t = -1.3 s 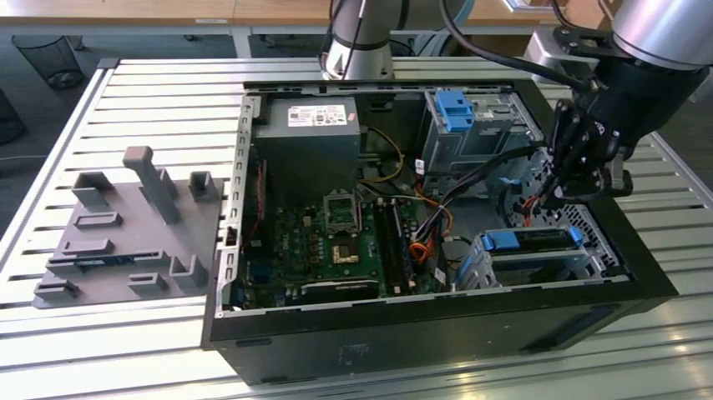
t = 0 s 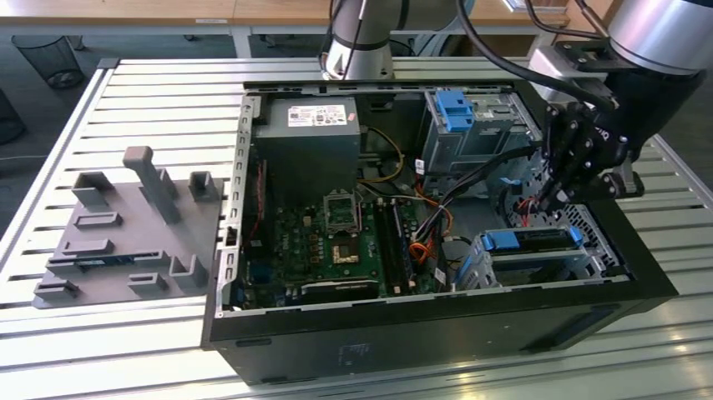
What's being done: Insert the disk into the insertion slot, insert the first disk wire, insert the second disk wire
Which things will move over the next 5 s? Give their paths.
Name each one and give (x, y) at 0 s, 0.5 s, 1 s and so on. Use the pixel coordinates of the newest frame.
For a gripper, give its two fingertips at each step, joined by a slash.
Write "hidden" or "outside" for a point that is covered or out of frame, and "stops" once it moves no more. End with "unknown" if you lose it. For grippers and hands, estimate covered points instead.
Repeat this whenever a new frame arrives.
gripper: (548, 202)/(550, 206) (547, 205)/(550, 210) (548, 208)/(551, 213) (547, 211)/(550, 216) (547, 214)/(550, 219) (549, 218)/(552, 223) (550, 218)/(553, 223) (550, 220)/(553, 225) (551, 222)/(554, 227) stops

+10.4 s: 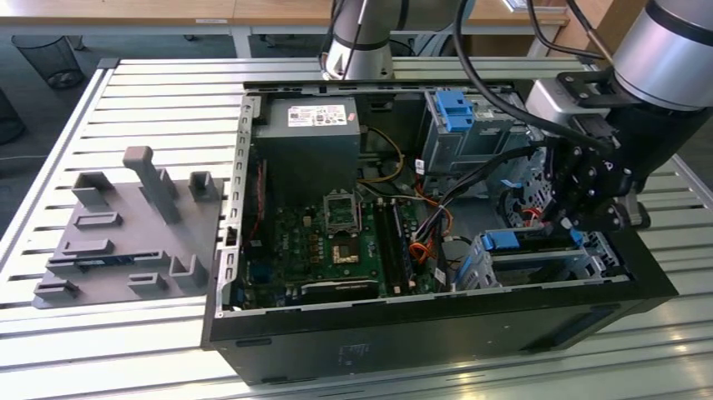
gripper: (550, 221)/(556, 231) (552, 218)/(558, 229) (555, 219)/(558, 224) (557, 221)/(557, 222) (556, 221)/(557, 222) (556, 221)/(556, 222) (554, 221)/(554, 222) (549, 222)/(549, 222) (544, 222)/(544, 223) (542, 221)/(542, 221) (542, 213)/(542, 214)

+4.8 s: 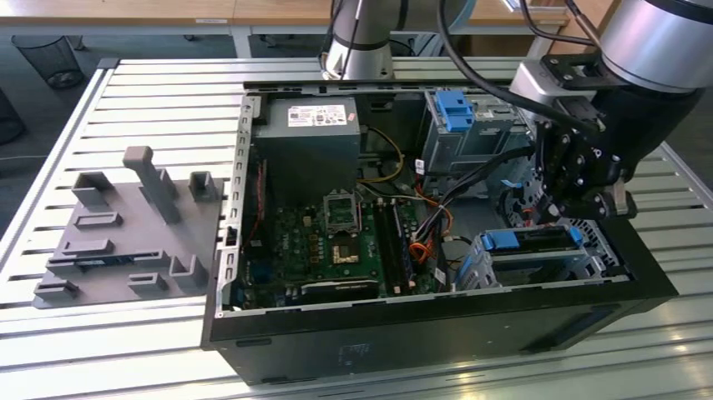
gripper: (543, 217)/(543, 218) (541, 210)/(541, 210) (538, 207)/(538, 207) (530, 207)/(530, 207) (523, 203)/(523, 204) (518, 195)/(518, 196) (516, 189)/(516, 190) (514, 187)/(515, 187) (512, 183)/(515, 188) stops

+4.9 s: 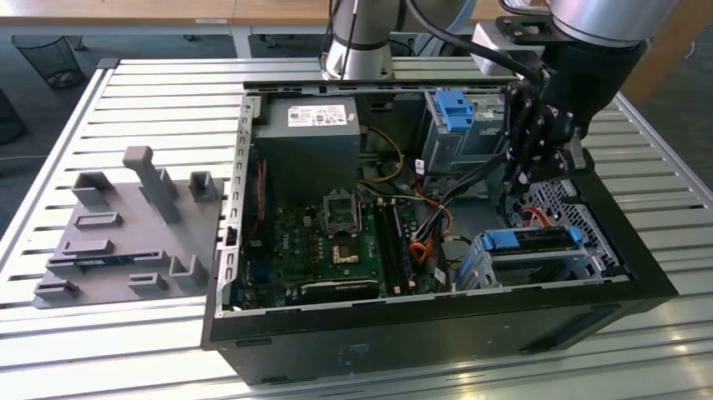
gripper: (510, 181)/(515, 191) (510, 184)/(515, 194) (510, 188)/(516, 198) (512, 192)/(517, 202) (515, 198)/(517, 203) (516, 200)/(518, 203) (516, 200)/(518, 203) (516, 201)/(518, 204) (514, 197)/(515, 200) (516, 203)/(518, 206) (519, 209)/(521, 213)

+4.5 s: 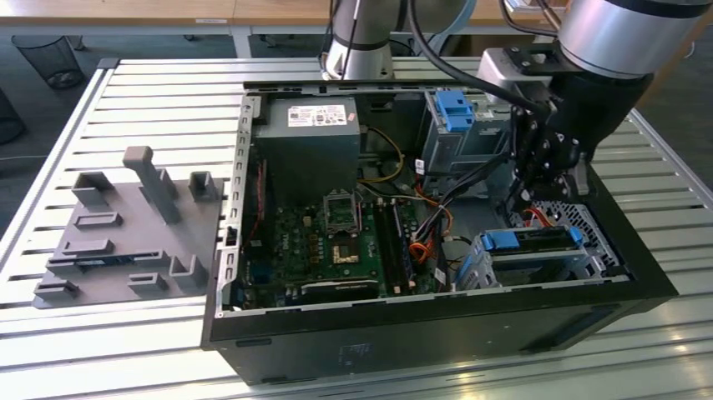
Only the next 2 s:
gripper: (516, 203)/(518, 206) (519, 209)/(521, 213) (521, 213)/(523, 216) stops

